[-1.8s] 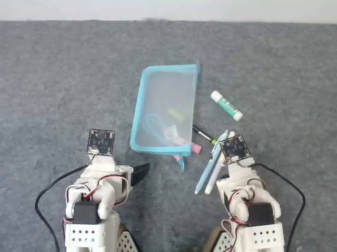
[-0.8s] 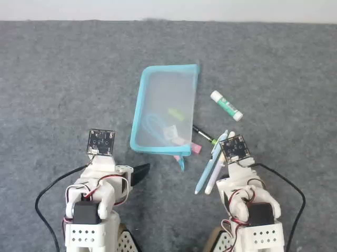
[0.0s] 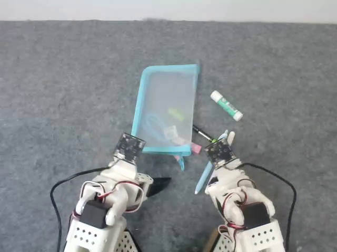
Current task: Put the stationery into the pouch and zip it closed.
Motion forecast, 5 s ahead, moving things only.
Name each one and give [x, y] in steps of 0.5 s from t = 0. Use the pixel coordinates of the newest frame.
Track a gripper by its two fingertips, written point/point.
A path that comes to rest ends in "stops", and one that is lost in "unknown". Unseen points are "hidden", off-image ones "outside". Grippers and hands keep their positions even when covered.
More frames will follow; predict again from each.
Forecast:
translucent zip pouch with blue trim: [165, 110] [165, 110] [165, 110] [165, 110] [162, 107] [148, 87] [151, 83] [151, 83] [151, 83] [154, 81] [165, 85]
left gripper: [130, 156]/[171, 178] [93, 155]/[136, 162] [71, 155]/[115, 152] [73, 156]/[115, 154] [73, 156]/[115, 154] [73, 156]/[116, 154] [76, 154]/[118, 154] [76, 154]/[119, 154] [76, 154]/[119, 154] [76, 154]/[119, 154] [77, 150]/[117, 151]
right gripper: [221, 162]/[214, 165] [226, 160]/[219, 163] [224, 156]/[218, 160] [212, 150]/[205, 154] [186, 143]/[180, 148] [185, 120]/[178, 125] [196, 117]/[186, 119] [189, 123]/[178, 126] [183, 129]/[173, 132] [192, 121]/[187, 123] [212, 104]/[207, 106]

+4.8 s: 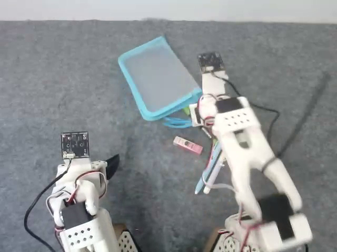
translucent zip pouch with blue trim: [160, 79] [170, 93] [172, 102] [167, 99] [159, 92] [150, 89] [146, 93] [124, 108] [117, 132] [116, 137] [117, 135]
left gripper: [76, 154]/[119, 154] [82, 140]/[123, 143] [100, 124]/[146, 135] [112, 118]/[157, 130] [110, 118]/[142, 124] [138, 128]/[156, 138] [99, 117]/[126, 122] [83, 120]/[107, 120] [96, 124]/[128, 129] [75, 122]/[111, 123] [50, 120]/[89, 114]
right gripper: [209, 108]/[204, 110] [215, 112]/[210, 115] [216, 127]/[211, 131] [210, 124]/[205, 128] [198, 118]/[193, 123] [177, 118]/[171, 123] [170, 146]/[165, 151] [177, 163]/[172, 168] [191, 150]/[182, 158] [177, 161]/[169, 169] [161, 172]/[156, 179]

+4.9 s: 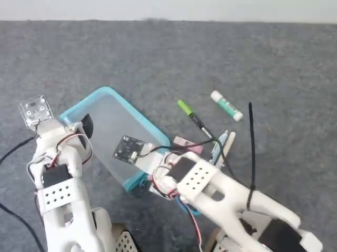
translucent zip pouch with blue trim: [116, 137] [120, 131] [124, 125] [156, 115] [163, 113] [163, 113] [162, 113] [161, 113] [144, 128] [136, 126] [134, 125]
left gripper: [50, 120]/[88, 114] [51, 119]/[90, 113] [53, 119]/[92, 113] [54, 118]/[94, 113] [56, 118]/[96, 113] [57, 118]/[97, 113] [59, 119]/[99, 112] [103, 123]/[134, 126] [114, 125]/[157, 142] [126, 130]/[166, 153] [128, 133]/[164, 155]
right gripper: [160, 175]/[154, 182] [168, 161]/[164, 167] [177, 148]/[173, 153] [219, 126]/[214, 128] [230, 121]/[224, 123] [230, 120]/[224, 123] [230, 120]/[224, 122] [228, 121]/[223, 123] [195, 142]/[190, 146] [180, 133]/[175, 138] [177, 134]/[172, 139]

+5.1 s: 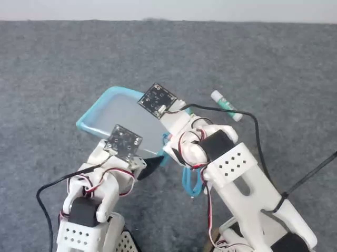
translucent zip pouch with blue trim: [134, 125] [133, 120] [131, 119] [142, 115] [171, 108] [172, 107] [169, 109] [170, 112] [185, 118] [198, 127] [195, 132]
green and white glue stick: [226, 106] [226, 106] [226, 106] [226, 106] [226, 106] [226, 106] [226, 106] [227, 106] [232, 108] [247, 114] [259, 114]
left gripper: [128, 133]/[164, 156] [123, 129]/[160, 149] [129, 130]/[166, 152] [121, 125]/[159, 145] [115, 124]/[153, 142] [123, 128]/[161, 148] [123, 126]/[162, 146] [116, 121]/[156, 139] [115, 120]/[148, 137] [128, 124]/[154, 143] [117, 123]/[133, 134]
right gripper: [176, 134]/[171, 139] [184, 129]/[179, 134] [180, 134]/[175, 139] [186, 136]/[181, 141] [197, 132]/[192, 137] [188, 136]/[183, 140] [182, 142]/[177, 147] [181, 149]/[176, 154] [178, 158]/[173, 163] [172, 168]/[169, 177] [175, 163]/[169, 174]

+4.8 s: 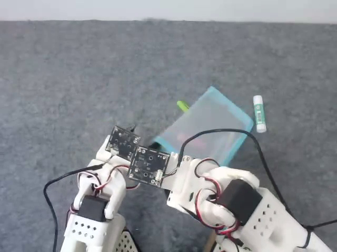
translucent zip pouch with blue trim: [204, 133] [181, 130] [181, 130] [177, 124] [172, 119] [169, 113] [167, 107] stops
left gripper: [135, 125]/[159, 143] [88, 120]/[93, 120] [74, 122]/[78, 122] [75, 121]/[80, 121] [76, 120]/[81, 120] [77, 120]/[81, 119] [77, 120]/[81, 119] outside outside outside outside
right gripper: [168, 168]/[164, 180] [184, 155]/[176, 166] [209, 139]/[200, 146] [213, 126]/[204, 132] [217, 113]/[209, 117] [215, 93]/[206, 97] [209, 69]/[199, 73] [179, 99]/[169, 105] [149, 129]/[139, 136] [131, 149]/[121, 156] [129, 154]/[120, 158]

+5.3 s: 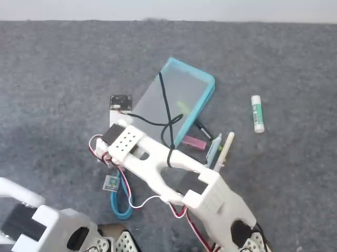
translucent zip pouch with blue trim: [167, 107] [172, 102] [191, 91] [194, 99] [189, 109] [189, 108] [188, 104] stops
left gripper: outside outside outside [84, 134]/[99, 135] [92, 142]/[107, 144] [98, 148]/[114, 148] [99, 147]/[115, 147] [100, 146]/[115, 146] [101, 142]/[120, 143] [113, 130]/[145, 139] [135, 123]/[168, 141]
right gripper: [128, 157]/[120, 159] [138, 150]/[133, 153] [184, 125]/[179, 129] [196, 137]/[192, 141] [189, 158]/[184, 163] [190, 163]/[185, 168] [191, 165]/[186, 170] [195, 162]/[190, 167] [198, 148]/[193, 153] [196, 140]/[191, 145] [192, 142]/[187, 147]

